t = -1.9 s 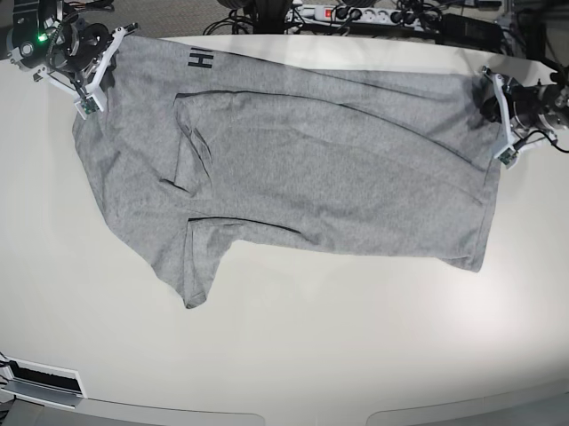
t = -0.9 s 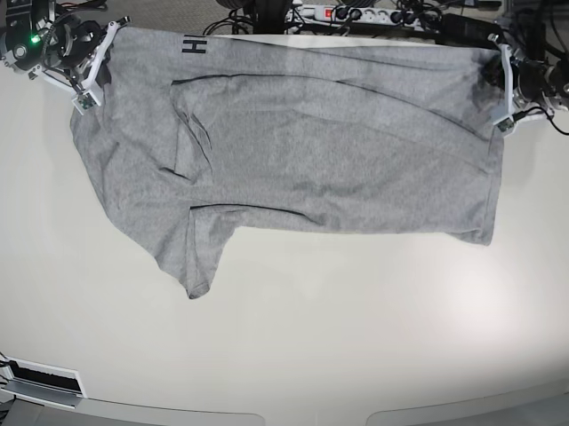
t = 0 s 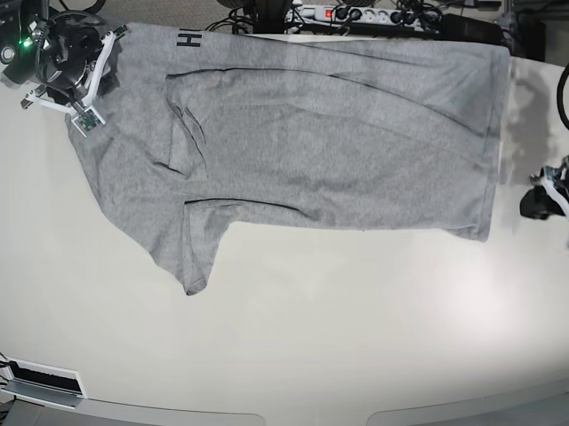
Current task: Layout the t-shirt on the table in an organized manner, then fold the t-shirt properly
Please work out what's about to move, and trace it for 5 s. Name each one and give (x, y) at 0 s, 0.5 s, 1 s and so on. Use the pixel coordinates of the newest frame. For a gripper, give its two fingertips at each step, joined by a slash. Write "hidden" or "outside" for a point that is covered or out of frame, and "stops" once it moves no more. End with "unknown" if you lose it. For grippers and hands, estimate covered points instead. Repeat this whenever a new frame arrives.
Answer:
grey t-shirt: (276, 137) (276, 137) (276, 137) (276, 137) (276, 137) (276, 137) (275, 165) (274, 196) (270, 192) (264, 180) (260, 171)
robot's left gripper: (535, 205)/(526, 203) (529, 214)/(516, 218) (502, 207)/(487, 211) (472, 210)/(468, 210) (479, 219)/(478, 219) (479, 219)/(478, 219) (479, 221)/(478, 221) (489, 280)/(487, 280) (486, 251)/(485, 251) (488, 237)/(487, 237) (492, 200)/(491, 200)
robot's right gripper: (112, 75)/(97, 85) (115, 78)/(98, 89) (114, 78)/(98, 88) (123, 95)/(102, 106) (117, 202)/(88, 209) (129, 221)/(107, 218) (142, 226)/(141, 226) (126, 291)/(124, 291) (125, 270)/(123, 270) (106, 236)/(105, 237) (107, 221)/(105, 222)

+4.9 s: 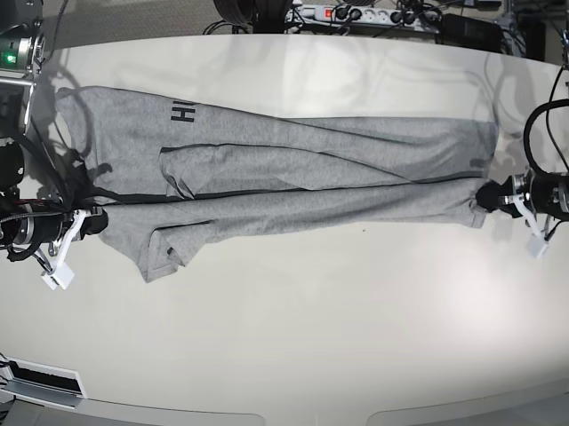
grey t-shirt: (260, 171) (260, 170) (260, 170) (260, 170) (260, 170) (260, 168) (262, 165) (268, 158) stops
robot's left gripper: (486, 193)/(485, 193) (495, 203)/(494, 203) (498, 185)/(484, 186) (499, 193)/(484, 195) (493, 192)/(478, 194) (488, 192)/(474, 194) (488, 192)/(474, 194) (489, 193)/(474, 195) (523, 221)/(510, 225) (549, 200)/(539, 208) (523, 185)/(511, 192)
robot's right gripper: (109, 223)/(108, 224) (104, 213)/(103, 214) (116, 212)/(90, 221) (141, 260)/(112, 265) (162, 240)/(135, 240) (162, 253)/(160, 253) (183, 216)/(181, 217) (147, 140)/(146, 142) (123, 142)/(106, 154) (122, 185)/(121, 186) (157, 144)/(156, 144)

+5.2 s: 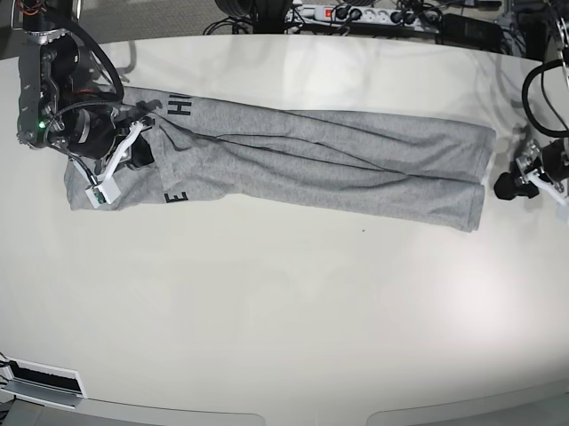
grey t-shirt: (271, 157) (271, 157) (270, 157) (274, 158) (255, 155) (237, 153) (230, 152) stops
robot's left gripper: (513, 180)/(499, 185) (479, 183)/(465, 187) (465, 178)/(463, 178) (483, 190)/(481, 191) (432, 182)/(431, 182) (369, 190)/(368, 189) (322, 188)/(320, 187) (310, 200)/(309, 200) (386, 207)/(386, 207) (465, 214)/(465, 214) (459, 174)/(459, 174)
robot's right gripper: (162, 144)/(161, 144) (162, 144)/(161, 144) (162, 145)/(162, 145) (167, 148)/(166, 148) (167, 148)/(166, 148) (167, 147)/(166, 148) (167, 147)/(166, 148) (167, 147)/(166, 148) (173, 198)/(164, 202) (109, 187)/(87, 187) (84, 150)/(63, 146)

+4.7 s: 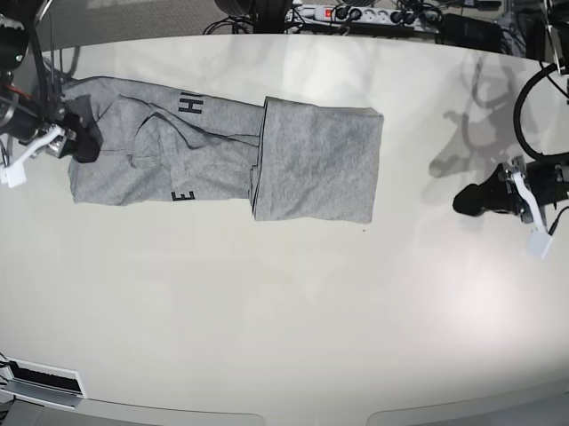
grey t-shirt: (226, 151) (226, 151) (226, 151) (226, 152) (225, 156) (240, 157) (260, 159) (292, 163) stops
robot's left gripper: (463, 198)/(462, 197) (458, 167)/(458, 167) (459, 171)/(459, 171) (459, 173)/(458, 173) (458, 173)/(458, 173) (458, 173)/(458, 173) (458, 173)/(458, 173) (458, 173)/(458, 173) (416, 162)/(416, 162) (348, 94)/(348, 93) (352, 86)/(352, 85)
robot's right gripper: (98, 157)/(77, 154) (92, 138)/(74, 131) (109, 148)/(97, 137) (139, 131)/(135, 128) (112, 157)/(109, 158) (146, 175)/(142, 177) (266, 171)/(262, 175) (377, 170)/(344, 220) (302, 223)/(301, 225) (249, 239)/(248, 240) (241, 216)/(240, 216)

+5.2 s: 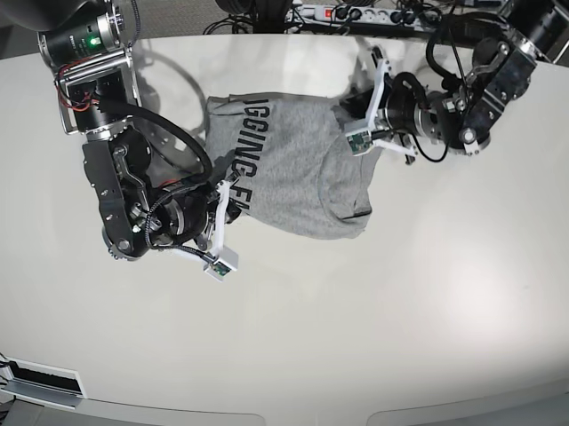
grey t-shirt: (293, 160) (300, 170) (293, 167) stops
robot's left gripper: (360, 103)/(360, 103) (366, 179)/(366, 178) (365, 211)/(365, 210) (379, 191)/(379, 191) (344, 175)/(343, 175) (331, 145)/(330, 145) (335, 141)/(335, 141) (335, 127)/(334, 127) (328, 139)/(327, 139) (386, 123)/(386, 123) (450, 89)/(450, 88)
robot's right gripper: (244, 203)/(243, 204) (265, 147)/(264, 148) (249, 156)/(248, 157) (243, 179)/(242, 180) (278, 94)/(278, 95) (278, 105)/(277, 106) (274, 107)/(273, 108) (224, 102)/(223, 103) (227, 148)/(226, 149) (210, 148)/(209, 149) (157, 116)/(156, 117)

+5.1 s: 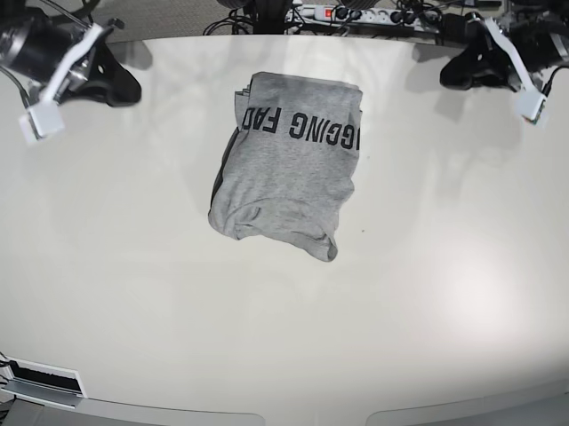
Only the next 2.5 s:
robot's left gripper: (450, 72)/(450, 72) outside outside outside outside (368, 4)/(368, 4)
robot's right gripper: (142, 98)/(140, 99) outside outside outside outside outside

